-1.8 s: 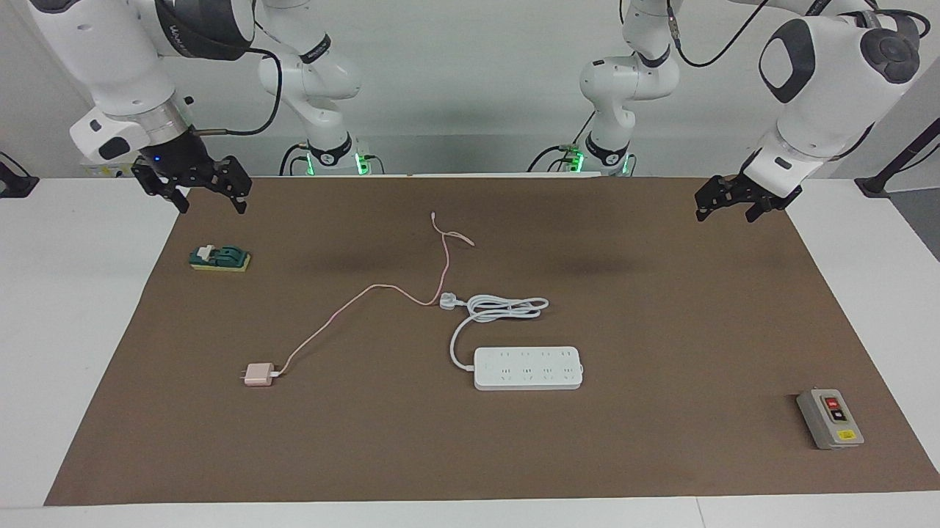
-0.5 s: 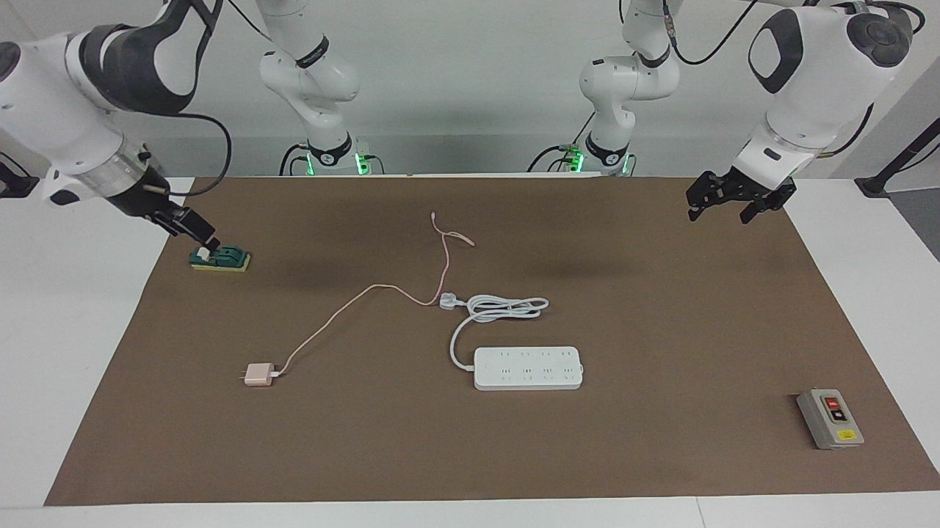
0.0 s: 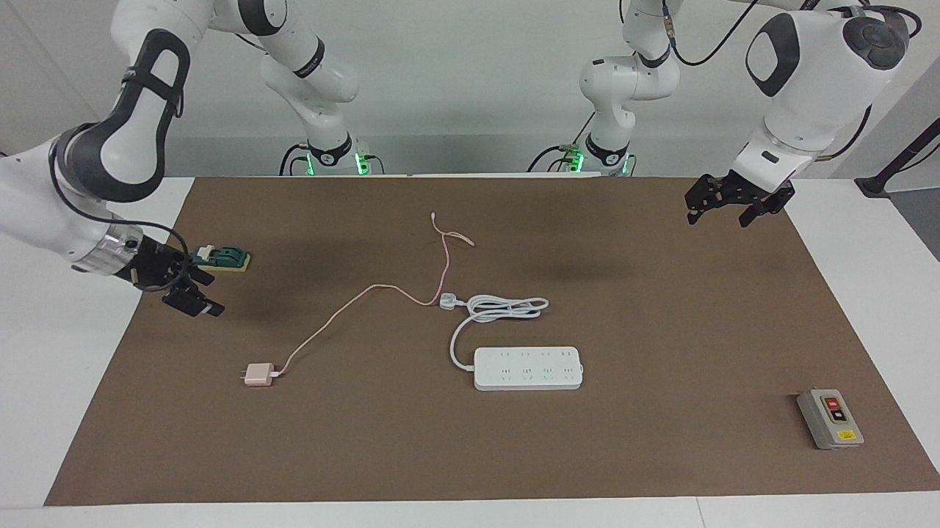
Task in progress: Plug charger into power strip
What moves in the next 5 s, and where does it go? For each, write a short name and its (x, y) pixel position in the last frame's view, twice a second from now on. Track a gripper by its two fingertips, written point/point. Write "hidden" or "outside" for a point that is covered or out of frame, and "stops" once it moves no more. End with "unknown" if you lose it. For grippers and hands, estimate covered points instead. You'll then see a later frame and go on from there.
pink charger with cable: (258, 374) (258, 374) (258, 374) (260, 377) (260, 377) (260, 377) (260, 379) (260, 382) (291, 369) (358, 336) (441, 317)
robot's left gripper: (693, 220)/(741, 222) (688, 220)/(737, 222) (650, 229)/(692, 238) (623, 268)/(651, 278) (618, 274)/(639, 288) (609, 282)/(621, 300) (602, 287)/(605, 303) (594, 280)/(595, 298) (599, 277)/(594, 298) (575, 270)/(571, 295) (618, 264)/(605, 292)
robot's right gripper: (211, 284)/(221, 312) (229, 317)/(232, 350) (246, 336)/(248, 372) (242, 347)/(241, 384) (249, 358)/(248, 396) (259, 365)/(257, 403) (260, 367)/(257, 404) (265, 377)/(263, 397) (294, 368)/(293, 390) (352, 329)/(354, 352) (442, 312)/(447, 335)

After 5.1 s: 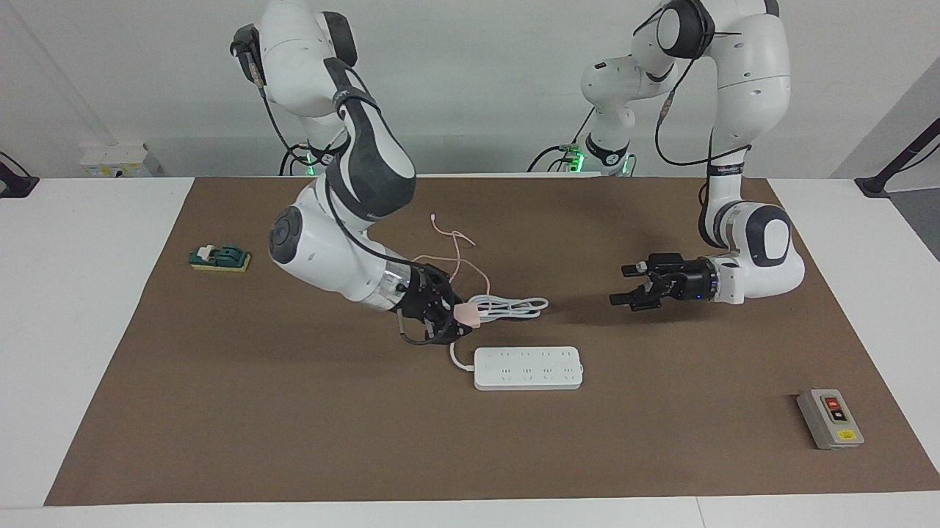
pink charger with cable: (466, 314) (518, 301) (534, 298) (537, 298) (538, 300) (540, 301) (543, 301) (563, 283) (585, 252) (600, 271) (605, 294)
robot's left gripper: (624, 273)/(612, 299) (580, 278)/(570, 305) (559, 277)/(548, 299) (544, 282)/(535, 303) (535, 286)/(528, 305) (530, 294)/(527, 301) (532, 293)/(529, 300) (554, 277)/(553, 286) (577, 242)/(582, 255) (599, 264)/(610, 276) (599, 293)/(611, 304)
robot's right gripper: (463, 308)/(468, 331) (515, 295)/(520, 318) (530, 292)/(536, 313) (530, 292)/(536, 314) (530, 293)/(536, 314) (530, 293)/(535, 314) (532, 292)/(536, 313) (518, 286)/(524, 327) (478, 287)/(478, 331) (408, 272)/(408, 315) (331, 255)/(349, 288)

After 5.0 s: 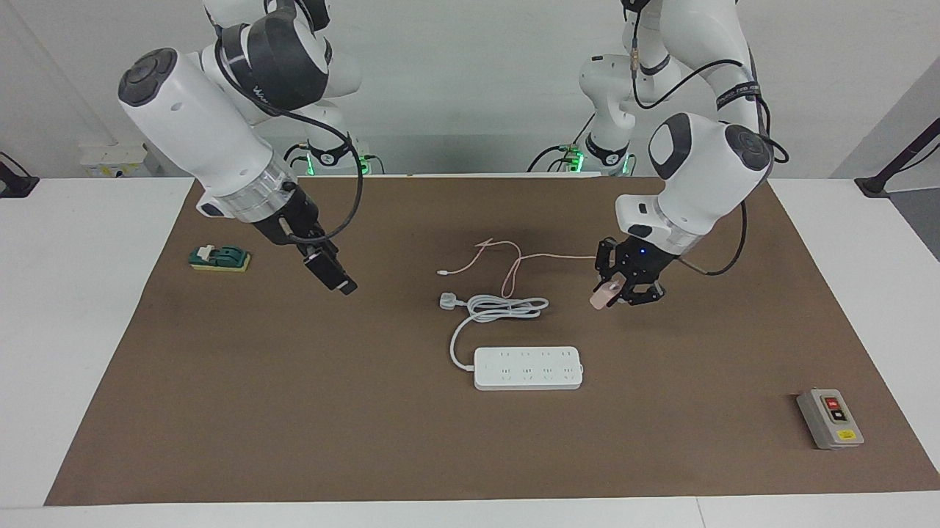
pink charger with cable: (605, 293) (593, 322) (566, 338) (571, 344) stops
robot's left gripper: (599, 292)/(611, 304) (600, 325)/(608, 338) (569, 336)/(574, 349) (576, 340)/(581, 353) (574, 346)/(579, 358) (572, 347)/(577, 359) stops
robot's right gripper: (332, 255)/(349, 288) (261, 244)/(302, 262) (201, 221)/(261, 222) (207, 195)/(264, 195) (219, 190)/(273, 189) (217, 190)/(271, 190) stops

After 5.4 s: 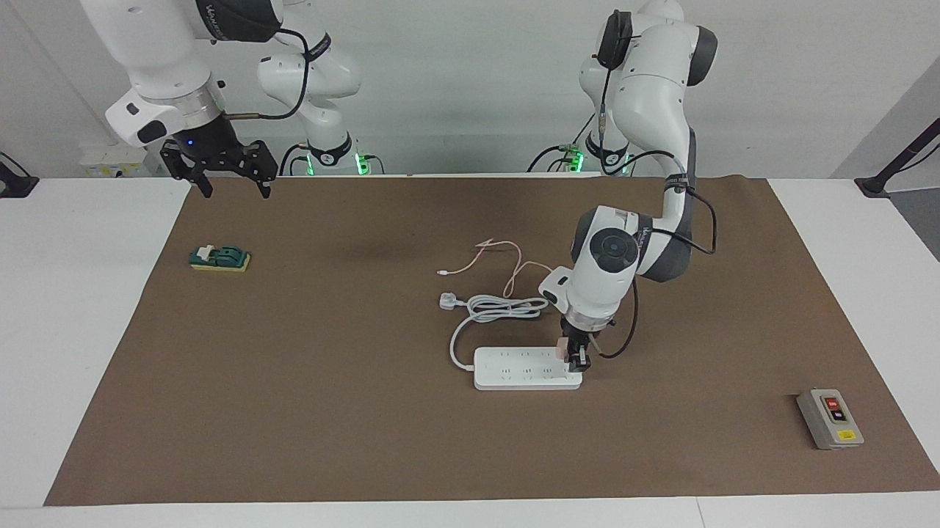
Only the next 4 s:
robot's left gripper: (566, 347)/(569, 362) (566, 331)/(576, 369) (565, 284)/(585, 323) (624, 225)/(665, 252) (664, 218)/(710, 227) (680, 218)/(728, 222) (695, 215)/(741, 213) stops

